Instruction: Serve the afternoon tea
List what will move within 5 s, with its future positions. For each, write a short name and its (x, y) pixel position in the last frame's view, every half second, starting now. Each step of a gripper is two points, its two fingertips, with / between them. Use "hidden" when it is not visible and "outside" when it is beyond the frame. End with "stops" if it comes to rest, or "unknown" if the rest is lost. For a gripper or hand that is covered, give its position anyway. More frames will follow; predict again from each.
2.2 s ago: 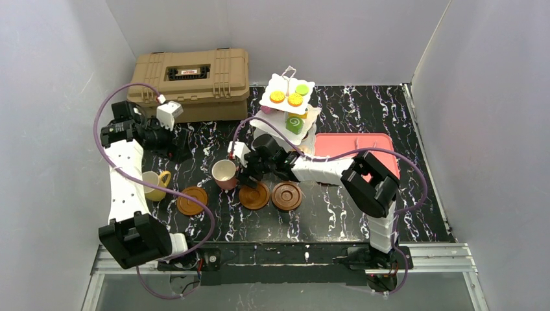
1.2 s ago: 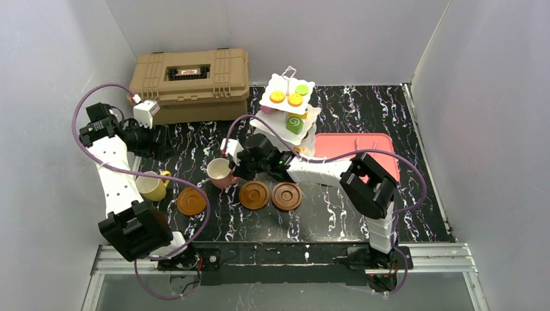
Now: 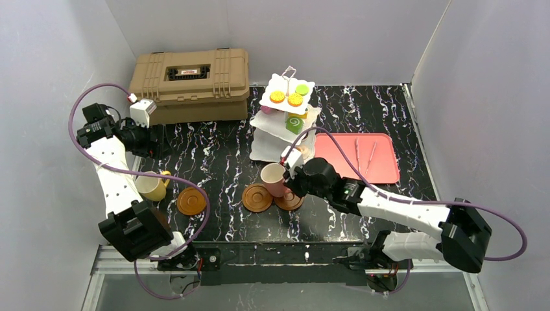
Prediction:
pink mug: (275, 179) (286, 185) stops
yellow mug: (154, 186) (154, 186) (154, 186) (154, 186) (154, 186) (154, 186) (163, 183) (190, 173) (209, 166) stops
robot's left gripper: (153, 147)/(173, 151) (154, 146)/(174, 151) (155, 146)/(174, 151) (156, 147)/(176, 152) (131, 160)/(153, 163) (133, 183)/(146, 184) (143, 181)/(144, 181) (180, 165)/(181, 165) (202, 155)/(203, 156) (202, 153)/(206, 156) (185, 143)/(203, 153)
robot's right gripper: (284, 182)/(285, 180) (295, 188)/(297, 186) (296, 191)/(300, 188) (303, 192)/(315, 183) (286, 174)/(307, 159) (259, 183)/(278, 167) (247, 182)/(267, 170) (244, 185)/(262, 173) (227, 186)/(239, 171) (220, 180)/(231, 164) (218, 167)/(219, 166)

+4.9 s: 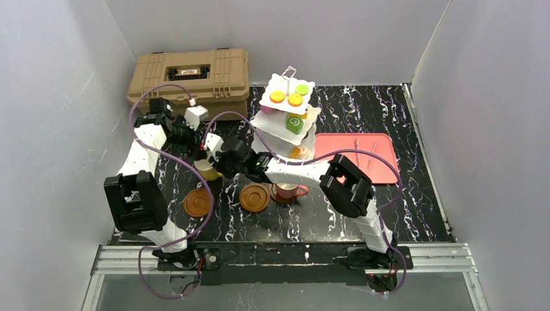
yellow mug: (207, 168) (225, 170) (242, 178) (249, 189) (244, 186) (237, 182) (238, 182) stops
brown wooden coaster: (254, 198) (254, 198) (254, 198) (254, 198) (249, 197) (243, 193) stops
robot's left gripper: (189, 145)/(206, 157) (169, 137)/(191, 141) (171, 142)/(192, 143) (171, 142)/(192, 144) (171, 142)/(192, 144) (171, 142)/(193, 144) (172, 144)/(193, 146) (172, 146)/(194, 147) (177, 149)/(198, 150) (192, 162)/(211, 162) (196, 159)/(216, 161)
robot's right gripper: (218, 168)/(219, 166) (235, 173)/(236, 172) (252, 182)/(253, 181) (260, 194)/(261, 193) (254, 194)/(255, 193) (246, 189)/(247, 188) (250, 190)/(251, 189) (246, 199)/(263, 182) (283, 150)/(306, 141) (360, 152)/(382, 159) (370, 153)/(392, 160)

